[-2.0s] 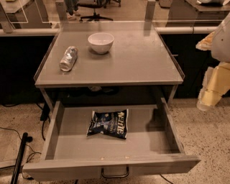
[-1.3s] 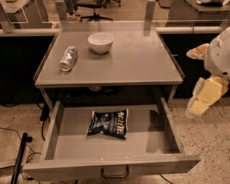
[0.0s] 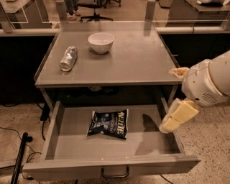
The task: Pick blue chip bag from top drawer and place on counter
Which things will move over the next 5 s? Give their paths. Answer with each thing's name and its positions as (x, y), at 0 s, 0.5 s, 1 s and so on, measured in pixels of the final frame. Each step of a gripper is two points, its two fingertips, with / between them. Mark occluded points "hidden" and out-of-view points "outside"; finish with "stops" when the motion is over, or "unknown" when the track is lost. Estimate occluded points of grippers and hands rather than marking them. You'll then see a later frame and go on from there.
robot gripper: (162, 130)/(169, 72) (148, 134)/(155, 79) (133, 137)/(141, 86) (121, 141)/(130, 93) (115, 142)/(125, 97) (113, 140)/(123, 99) (110, 141)/(120, 102) (107, 143)/(117, 106) (105, 143)/(115, 107) (104, 142)/(114, 111) (105, 137)/(112, 116)

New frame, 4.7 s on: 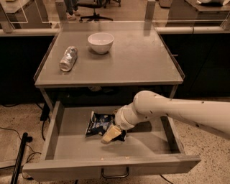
blue chip bag: (107, 125) (105, 127) (105, 126) (106, 127) (109, 124) (113, 119) (119, 111) (125, 94) (135, 72) (133, 70) (129, 62)
robot gripper: (104, 142)/(114, 112) (105, 135)/(111, 117) (105, 132)/(110, 120) (107, 131)/(111, 120) (110, 129)/(115, 116) (114, 125)/(120, 111) (120, 118)/(126, 103) (126, 101)/(133, 85) (136, 79)/(143, 63) (134, 76)/(142, 61) (130, 69)/(138, 54)

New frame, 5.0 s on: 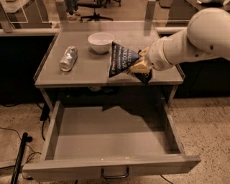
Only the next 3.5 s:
blue chip bag: (129, 62) (120, 51) (116, 44) (127, 45) (135, 46) stops
robot gripper: (130, 69)/(138, 54) (121, 58)/(129, 44) (118, 50)/(125, 39) (128, 50)/(135, 40) (135, 51)/(143, 42) (135, 51)/(143, 42) (134, 52)/(143, 41) (131, 59)/(143, 38)

